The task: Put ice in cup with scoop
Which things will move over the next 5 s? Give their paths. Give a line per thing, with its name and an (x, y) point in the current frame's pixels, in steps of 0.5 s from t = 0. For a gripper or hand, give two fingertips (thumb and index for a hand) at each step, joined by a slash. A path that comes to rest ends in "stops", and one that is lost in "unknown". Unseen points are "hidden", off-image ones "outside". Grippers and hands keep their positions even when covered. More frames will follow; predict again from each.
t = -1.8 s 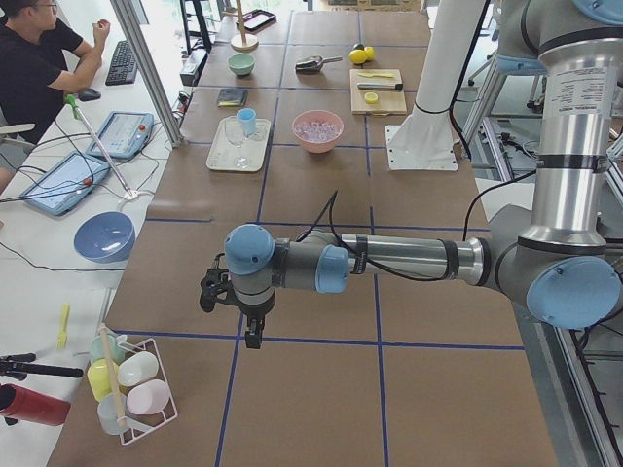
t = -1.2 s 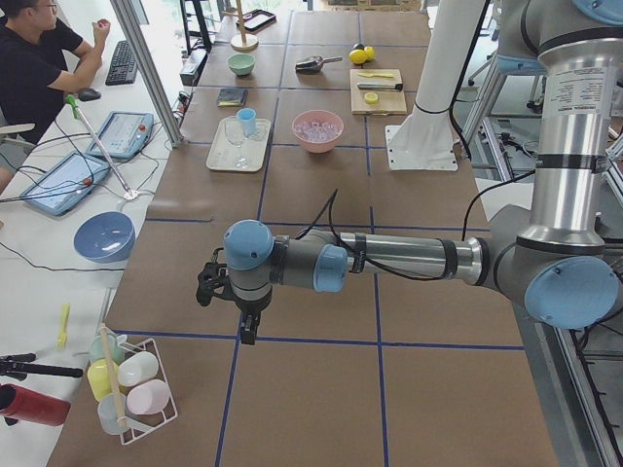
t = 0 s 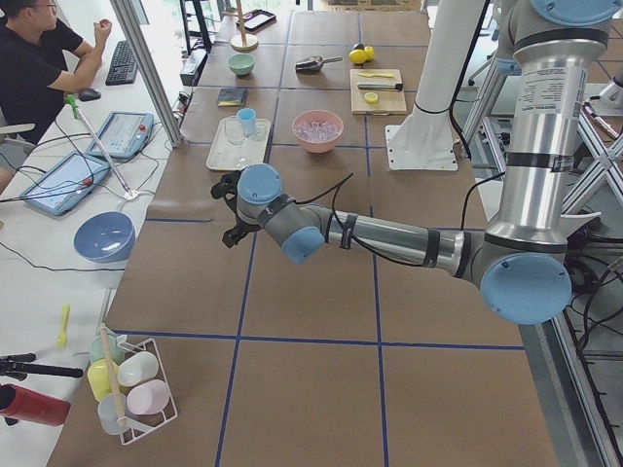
metal ice scoop: (313, 64) (313, 64) (313, 64) (313, 64) (313, 64) (313, 64) (313, 64) (311, 58) (306, 49) (300, 44) (291, 46)
hand on the left: (96, 25)/(103, 21) (83, 23)/(88, 18) (70, 21)/(73, 15) (56, 20)/(58, 12) (57, 19)/(59, 11) (57, 19)/(59, 10) stops
robot's left gripper: (235, 241)/(260, 222) (244, 219)/(270, 206) (249, 199)/(276, 191) (251, 188)/(277, 182) (252, 186)/(278, 180) (252, 185)/(278, 179) (252, 185)/(279, 179) (252, 185)/(279, 179) (252, 183)/(278, 178) (252, 179)/(279, 174) (252, 177)/(279, 172)
robot's right gripper: (301, 5)/outside (303, 23)/(303, 16) (315, 40)/(317, 32) (327, 56)/(327, 47) (332, 63)/(332, 54) (334, 67)/(334, 58) (335, 68)/(335, 61) (335, 66)/(335, 64) (330, 56)/(330, 54) (324, 50)/(324, 49) (316, 56)/(314, 54)

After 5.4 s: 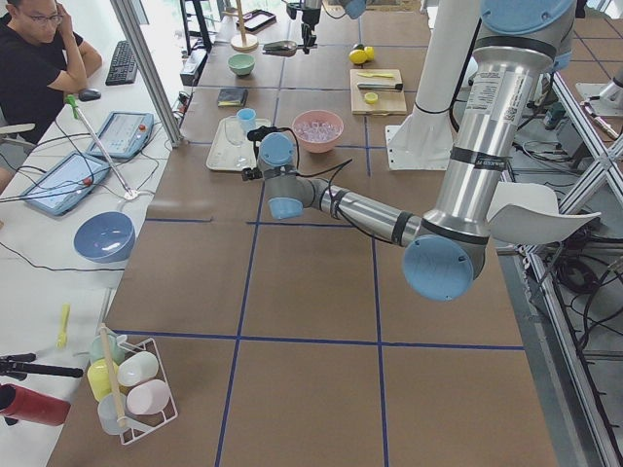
metal ice scoop: (284, 48) (282, 48) (285, 53) (290, 63) (293, 67) (295, 72) (298, 76) (302, 81) (305, 85) stops
robot's left gripper: (252, 177)/(279, 172) (252, 176)/(279, 172) (254, 172)/(280, 167) (256, 171)/(282, 167) (267, 162)/(291, 160) (292, 158)/(315, 157) (302, 154)/(324, 153) (310, 153)/(331, 152) (312, 152)/(334, 151) (307, 151)/(329, 150) (305, 154)/(327, 152)
robot's right gripper: (309, 55)/(308, 52) (305, 47)/(303, 45) (309, 50)/(305, 47) (307, 50)/(303, 47) (308, 55)/(304, 53) (309, 57)/(305, 55) (312, 62)/(307, 60) (314, 64)/(310, 62) (316, 66)/(312, 65) stops

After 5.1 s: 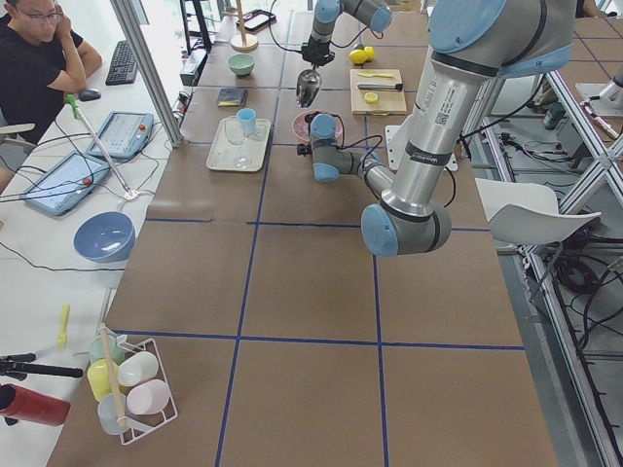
metal ice scoop: (309, 87) (313, 89) (320, 93) (320, 97) (319, 101) (317, 103) (316, 106) (317, 108) (316, 111) (316, 114) (313, 116)
robot's right gripper: (319, 67)/(315, 65) (322, 65)/(318, 63) (327, 66)/(322, 65) (325, 65)/(321, 64) (322, 70)/(317, 69) (319, 73)/(314, 72) (319, 75)/(314, 74) (321, 76)/(316, 76) (320, 81)/(315, 81) (317, 88)/(312, 88) (315, 95)/(310, 94)

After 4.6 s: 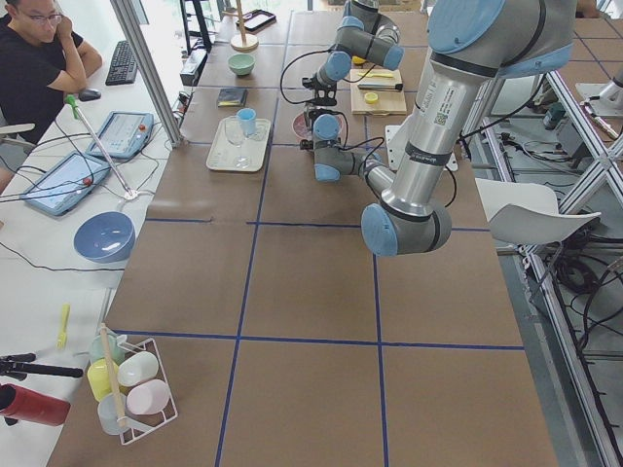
metal ice scoop: (315, 115) (313, 116) (310, 116) (307, 115) (304, 115) (302, 114) (301, 113) (301, 111) (299, 103) (295, 89) (287, 80)
robot's left gripper: (308, 148)/(330, 147) (308, 148)/(330, 147) (307, 148)/(329, 147) (307, 147)/(329, 147) (306, 147)/(328, 146) (305, 146)/(327, 146) (304, 146)/(326, 146) (304, 146)/(326, 145) (304, 146)/(326, 146) (296, 152)/(318, 151) (272, 156)/(295, 154)
robot's right gripper: (317, 89)/(312, 89) (314, 95)/(310, 94) (311, 97)/(306, 97) (307, 99)/(303, 98) (306, 103)/(301, 102) (305, 105)/(300, 104) (305, 107)/(300, 106) (304, 105)/(300, 104) (302, 95)/(297, 95) (303, 86)/(298, 85) (303, 68)/(299, 66)

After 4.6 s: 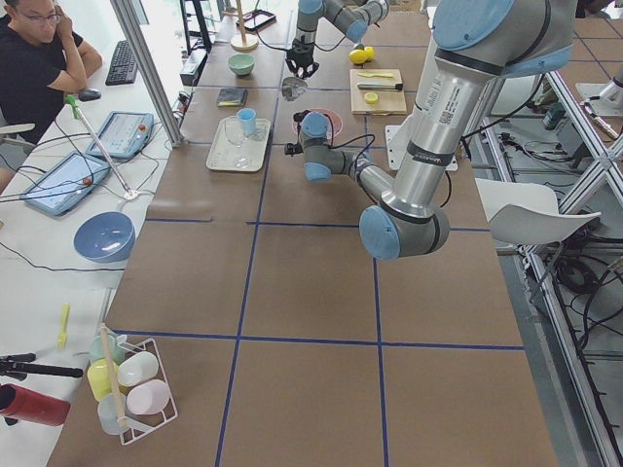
metal ice scoop: (294, 87) (286, 78) (277, 70) (265, 75) (260, 80) stops
robot's left gripper: (293, 154)/(315, 152) (267, 157)/(290, 155) (239, 168)/(264, 164) (210, 189)/(235, 183) (197, 211)/(222, 201) stops
robot's right gripper: (303, 84)/(299, 83) (304, 65)/(299, 63) (301, 63)/(297, 61) (290, 72)/(287, 69) (283, 77)/(281, 75) (285, 78)/(283, 75) (286, 75)/(283, 72) (287, 71)/(284, 67) (288, 67)/(285, 64) stops

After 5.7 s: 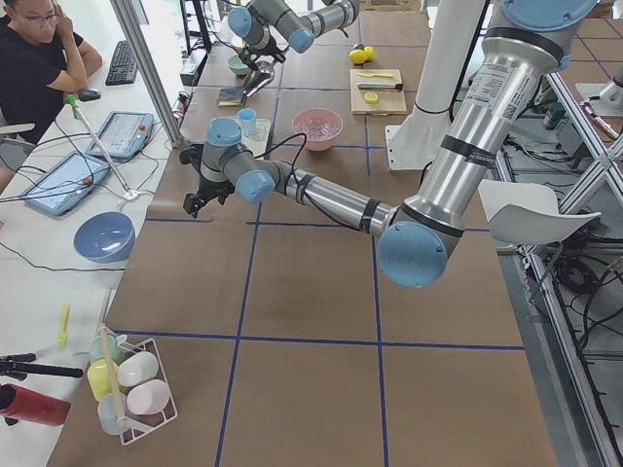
metal ice scoop: (259, 79) (265, 65) (270, 51) (276, 37) (284, 32) (292, 27) (299, 32) (304, 49) (310, 65) stops
robot's left gripper: (195, 215)/(220, 203) (187, 205)/(213, 195) (181, 215)/(207, 203) (173, 223)/(201, 211) (163, 235)/(192, 223) (166, 249)/(193, 233) stops
robot's right gripper: (286, 60)/(283, 57) (294, 48)/(291, 45) (303, 35)/(300, 32) (307, 30)/(304, 27) (317, 27)/(314, 24) (321, 24)/(321, 21) (326, 36)/(325, 33) (330, 52)/(330, 50) (333, 72)/(333, 70) (334, 75)/(334, 73) (334, 74)/(334, 68)

